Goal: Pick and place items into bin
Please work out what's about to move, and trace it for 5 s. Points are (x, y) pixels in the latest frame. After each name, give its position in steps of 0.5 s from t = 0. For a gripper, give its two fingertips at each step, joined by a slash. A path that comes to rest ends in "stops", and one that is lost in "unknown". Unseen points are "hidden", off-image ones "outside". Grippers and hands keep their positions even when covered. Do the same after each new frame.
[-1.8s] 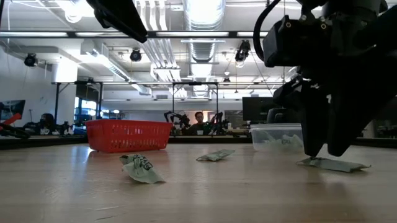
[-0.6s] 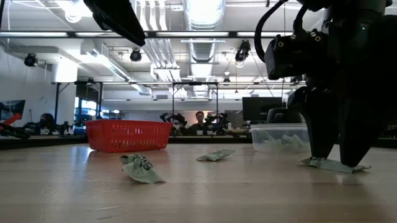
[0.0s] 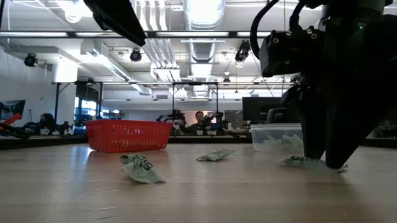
pale green printed packet: (314, 164) (311, 159) (311, 152) (294, 109) (279, 97) (278, 104) (290, 128) (296, 139) stops
robot's left gripper: (143, 42)/(143, 37) (143, 42)/(144, 37) (143, 41)/(144, 37) (145, 40)/(145, 36) (145, 40)/(146, 35) (147, 38)/(148, 32) (147, 38)/(148, 32) (148, 40)/(149, 35) (128, 63)/(113, 52) (144, 111)/(121, 110) (150, 156)/(128, 159)
robot's right gripper: (336, 167)/(316, 164) (331, 166)/(324, 165) (327, 159)/(327, 159) (309, 116)/(309, 116) (293, 98)/(293, 98) (282, 106)/(282, 106) (291, 115)/(290, 114) (287, 77)/(283, 78) (317, 19)/(309, 31) (365, 45)/(353, 59) (376, 46)/(363, 60)

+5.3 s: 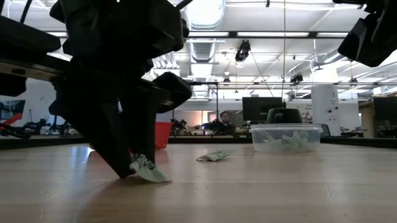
crumpled green printed packet: (148, 169) (150, 125) (137, 83) (119, 118) hidden hidden hidden hidden hidden hidden hidden
robot's left gripper: (146, 164)/(130, 168) (142, 122)/(142, 122) (133, 80)/(133, 80) (120, 107)/(120, 109) (134, 83)/(134, 84) (141, 38)/(142, 33) (140, 35)/(141, 30) (120, 28)/(116, 18) (92, 19)/(81, 5) (90, 49)/(79, 40) (94, 45)/(85, 34)
robot's right gripper: (377, 45)/(364, 59) (374, 45)/(364, 57) (366, 48)/(357, 59) outside/(396, 49) outside outside outside outside (379, 38)/(379, 38) (303, 87)/(303, 87) (294, 108)/(294, 108)

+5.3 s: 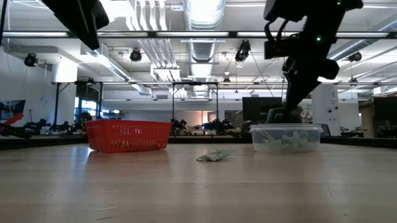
pale green printed packet: (293, 113) (289, 138) stops
yellowish green packet: hidden hidden hidden hidden hidden hidden (45, 90) (103, 49) (112, 74) (125, 89) (138, 103)
robot's left gripper: (95, 45)/(87, 34) (76, 39)/(61, 23) (11, 50)/outside outside outside outside (40, 111)/(40, 111) (95, 61)/(95, 61) (104, 79)/(104, 79) (122, 102)/(122, 102) (128, 106)/(128, 106)
robot's right gripper: (288, 110)/(288, 110) (288, 108)/(287, 106) (284, 68)/(282, 70) (296, 42)/(293, 46) (316, 29)/(312, 34) (315, 29)/(311, 34) (310, 22)/(306, 29) (304, 22)/(300, 28) (303, 21)/(300, 27) (292, 15)/(290, 21) (289, 9)/(286, 15)

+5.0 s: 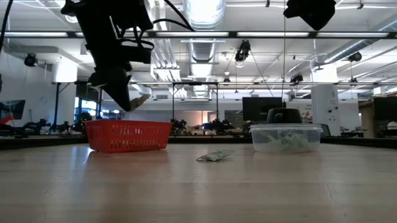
pale green printed packet: (216, 155) (216, 155) (216, 155) (216, 155) (216, 155) (215, 154) (214, 152) (217, 140) (219, 128) (249, 115) (278, 110)
robot's left gripper: (128, 106)/(128, 106) (130, 105)/(130, 106) (131, 78)/(130, 79) (128, 14)/(127, 6) (127, 12)/(126, 5) (128, 13)/(127, 6) stops
robot's right gripper: (289, 9)/(286, 15) (289, 17)/(287, 22) (288, 39)/(279, 47) (241, 87)/(232, 92) (229, 123)/(216, 123) (230, 156)/(217, 153) (227, 156)/(218, 153) (227, 159)/(224, 157) (225, 149)/(225, 149) (243, 106)/(243, 106) (290, 115)/(289, 115)

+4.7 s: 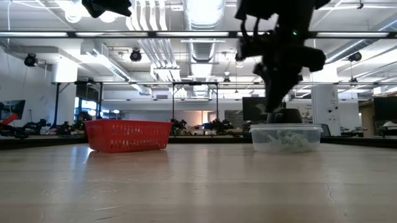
pale green printed packet: (268, 110) (285, 110) (279, 117) (284, 143) stops
robot's left gripper: (130, 12)/(130, 6) (131, 13)/(131, 7) (134, 9)/(135, 2) outside outside (103, 3)/outside (93, 11)/(88, 4) (95, 27)/(90, 20) (96, 35)/(91, 28) (96, 36)/(92, 28) (97, 40)/(93, 38)
robot's right gripper: (267, 110)/(267, 110) (290, 112)/(290, 112) (281, 110)/(280, 110) (274, 98)/(274, 100) (268, 14)/(266, 22) outside outside (329, 3)/(322, 12) (322, 28)/(317, 35) (316, 47)/(313, 54) (316, 40)/(312, 43)

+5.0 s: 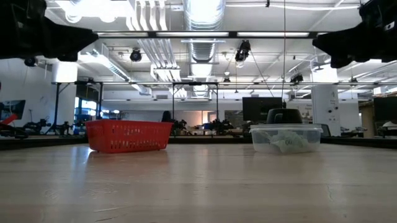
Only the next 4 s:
robot's left gripper: (97, 40)/(93, 38) (97, 55)/(92, 54) (97, 62)/(92, 60) (98, 66)/(92, 65) (98, 70)/(93, 70) stops
robot's right gripper: (316, 40)/(312, 43) (316, 49)/(313, 52) (316, 52)/(312, 55) stops

